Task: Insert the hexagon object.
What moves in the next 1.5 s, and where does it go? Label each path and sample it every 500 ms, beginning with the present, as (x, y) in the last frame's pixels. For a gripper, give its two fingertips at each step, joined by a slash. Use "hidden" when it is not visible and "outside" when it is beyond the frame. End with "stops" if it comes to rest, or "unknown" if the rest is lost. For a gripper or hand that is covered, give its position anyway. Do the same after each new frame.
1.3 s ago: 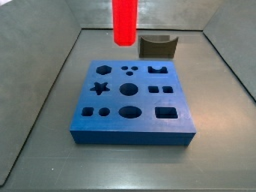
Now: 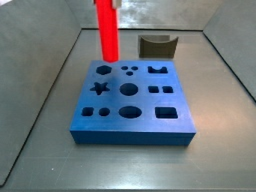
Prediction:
red hexagonal peg: (108, 24) (101, 34) (99, 39) (100, 44)
robot gripper: (96, 4)/(116, 8) (89, 16)/(109, 20) (88, 21)/(106, 26) (89, 27)/(107, 31)

